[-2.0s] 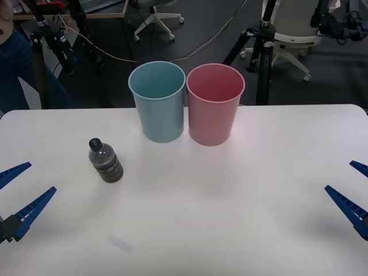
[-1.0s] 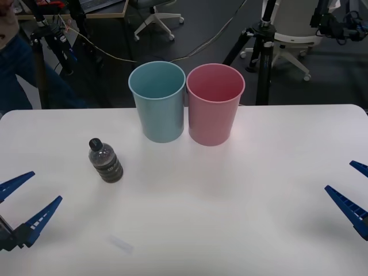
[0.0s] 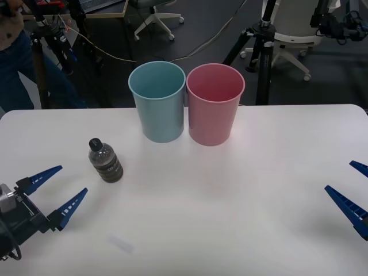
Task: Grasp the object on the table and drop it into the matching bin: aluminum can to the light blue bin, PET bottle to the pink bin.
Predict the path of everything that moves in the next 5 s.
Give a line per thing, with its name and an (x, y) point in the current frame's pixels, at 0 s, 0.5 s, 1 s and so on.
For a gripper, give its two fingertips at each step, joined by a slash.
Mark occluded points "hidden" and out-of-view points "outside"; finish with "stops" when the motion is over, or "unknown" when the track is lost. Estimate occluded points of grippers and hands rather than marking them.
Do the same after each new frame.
PET bottle with black cap: (106, 162) (106, 162) (106, 162) (106, 162) (107, 161) (107, 160) (107, 161) (107, 161) (103, 164) (99, 167) (96, 163)
robot's left gripper: (84, 189)/(60, 168) (95, 184)/(71, 164) (109, 181)/(86, 160) (117, 175)/(94, 156) (124, 169)/(101, 151) (124, 165)/(102, 147) (126, 163)/(103, 146) (123, 159)/(109, 148) (118, 155)/(112, 150) (109, 162)/(103, 158) (103, 169)/(96, 164)

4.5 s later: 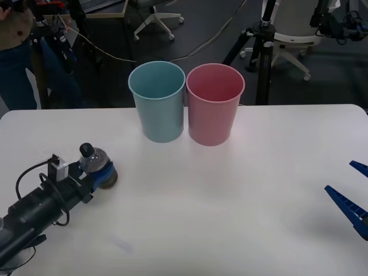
PET bottle with black cap: (99, 167) (96, 163) (93, 159) (90, 150) (95, 129) (122, 106) (150, 84) (175, 63) (200, 42) (209, 39) (216, 39)
robot's left gripper: (110, 161)/(103, 156) (104, 170)/(97, 164) (106, 162)/(99, 156) (107, 143)/(99, 136) (113, 126)/(106, 117) (146, 103)/(139, 95) (170, 75)/(164, 67) (202, 52)/(195, 46) (219, 39)/(212, 33) (231, 35)/(224, 30) (240, 40)/(233, 35)

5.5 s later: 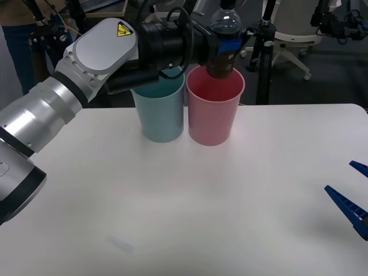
PET bottle with black cap: (224, 39) (224, 43) (214, 116) stops
robot's left gripper: (237, 37)/(230, 33) (241, 38)/(228, 30) (251, 43)/(224, 23) (250, 41)/(223, 21) (235, 46)/(211, 25) (209, 55)/(187, 31) (174, 72)/(155, 44) (138, 92)/(119, 62) (102, 117)/(82, 87) (82, 140)/(59, 112) (72, 168)/(45, 143)

